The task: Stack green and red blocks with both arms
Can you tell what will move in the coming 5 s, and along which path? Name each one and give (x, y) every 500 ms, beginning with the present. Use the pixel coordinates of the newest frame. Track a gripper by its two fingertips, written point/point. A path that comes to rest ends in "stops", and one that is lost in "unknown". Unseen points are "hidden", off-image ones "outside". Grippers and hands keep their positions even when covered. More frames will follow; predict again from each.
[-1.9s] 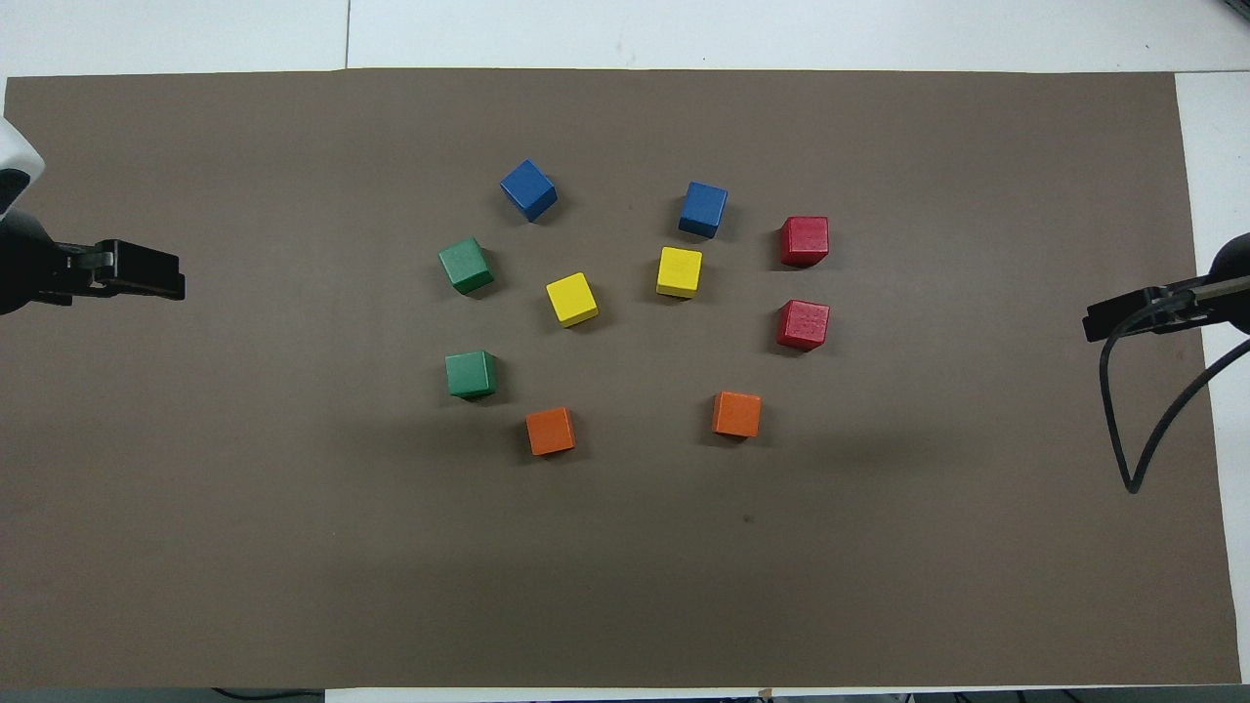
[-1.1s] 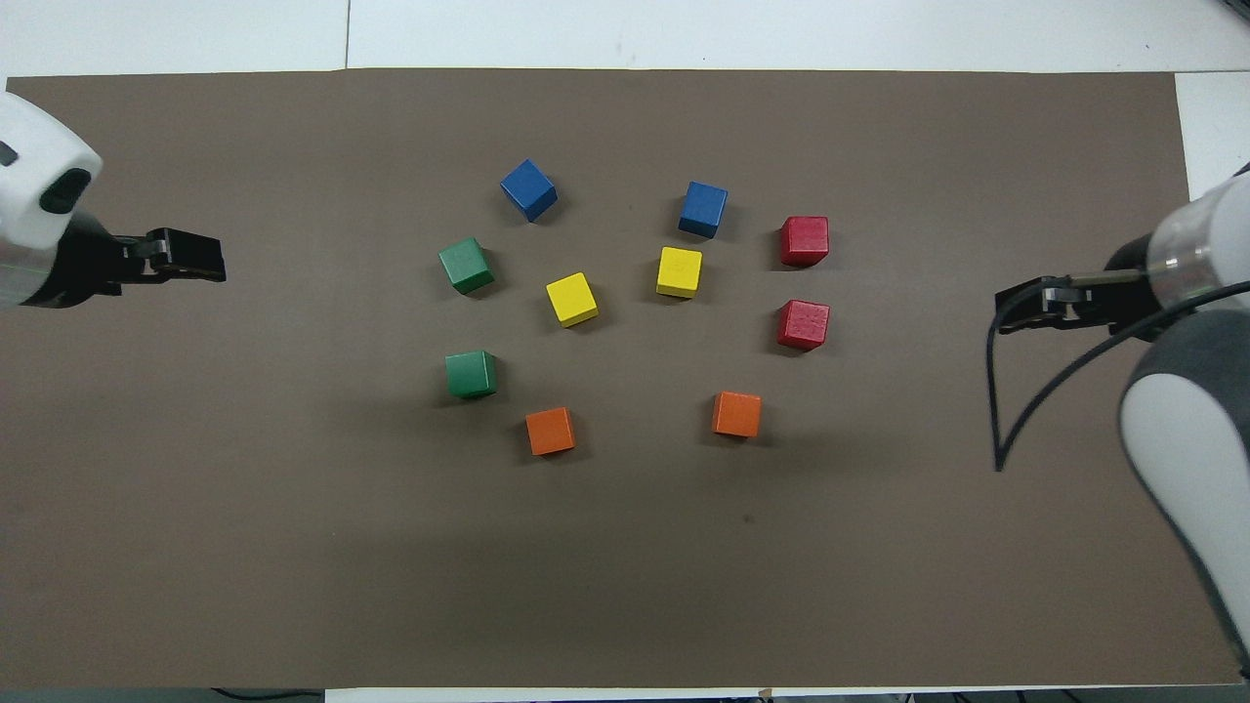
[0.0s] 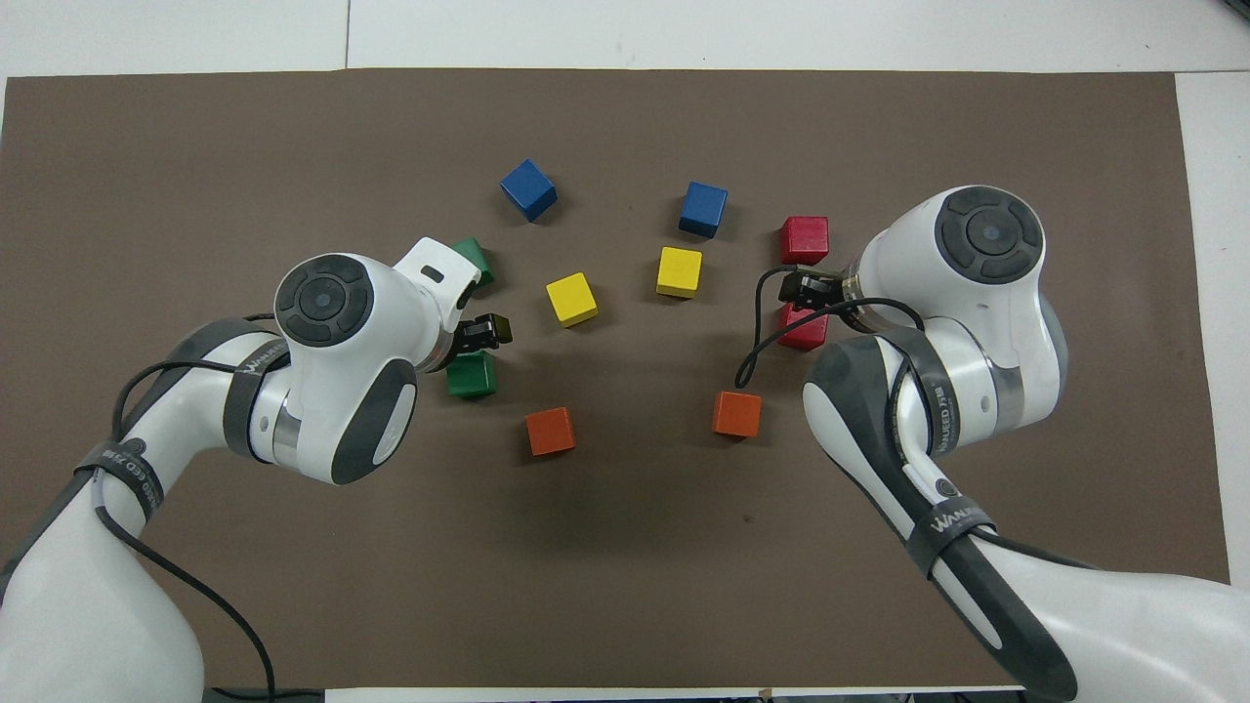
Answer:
green block: (469, 375) (463, 373) (385, 349) (233, 307) (245, 302) (248, 299) (248, 299) hidden hidden hidden (248, 299)
green block: (465, 266) (465, 266) (465, 266) (465, 266) (465, 266) (465, 266) (465, 266) (465, 266) (458, 267) (399, 265) (189, 264)
red block: (803, 324) (803, 324) (803, 324) (838, 321) (987, 317) (1015, 318) (1005, 317) stops
robot's left gripper: (489, 336)/(422, 352) (497, 355)/(439, 371) (410, 334)/(369, 342) (254, 291)/(213, 292) (271, 290)/(229, 291) (300, 247)/(227, 254) (473, 214)/(406, 242) (475, 232)/(416, 265) (479, 251)/(434, 280) (415, 248)/(373, 261) (218, 257)/(172, 256)
robot's right gripper: (871, 323)/(800, 303) (849, 336)/(781, 317) (821, 342)/(775, 330) (827, 341)/(788, 332) (1010, 335)/(966, 332) (1037, 334)/(996, 334) (1019, 327)/(974, 328) (1039, 268)/(959, 270) (900, 231)/(826, 227) (855, 204)/(784, 200) (835, 221)/(769, 218)

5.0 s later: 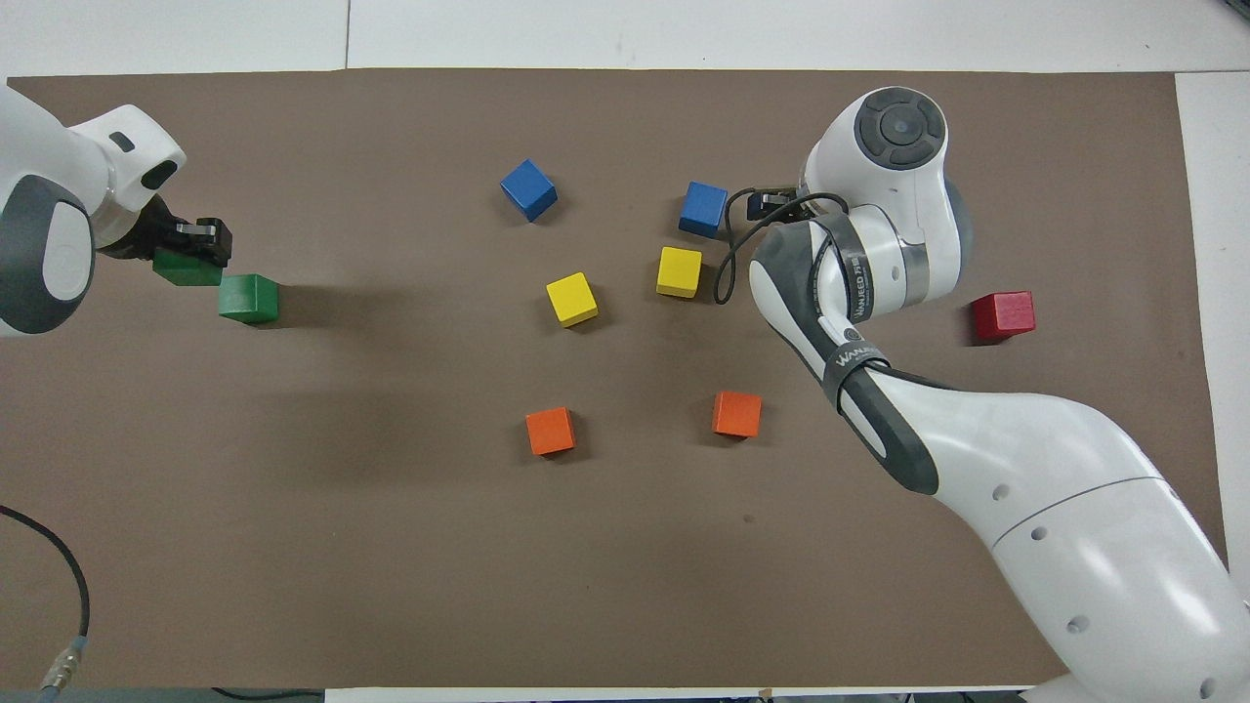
green block: (187, 264) (213, 280) (218, 284) stops
robot's left gripper: (217, 256)/(170, 256) (240, 279)/(197, 275) (242, 284)/(201, 284) (247, 282)/(206, 281) (255, 292)/(185, 292) (146, 292)/(50, 292) (129, 317)/(28, 317) (168, 297)/(70, 305) (155, 309)/(53, 317) (153, 306)/(52, 315) (145, 297)/(40, 304)
robot's right gripper: (836, 220)/(769, 217) (819, 229)/(781, 227) (907, 223)/(863, 222) (1043, 281)/(1001, 284) (1038, 290)/(997, 294) (1035, 293)/(993, 296) (1057, 291)/(986, 297) (1135, 267)/(1048, 276) (1218, 310)/(1117, 322) (1221, 315)/(1120, 329) (1230, 314)/(1126, 329)

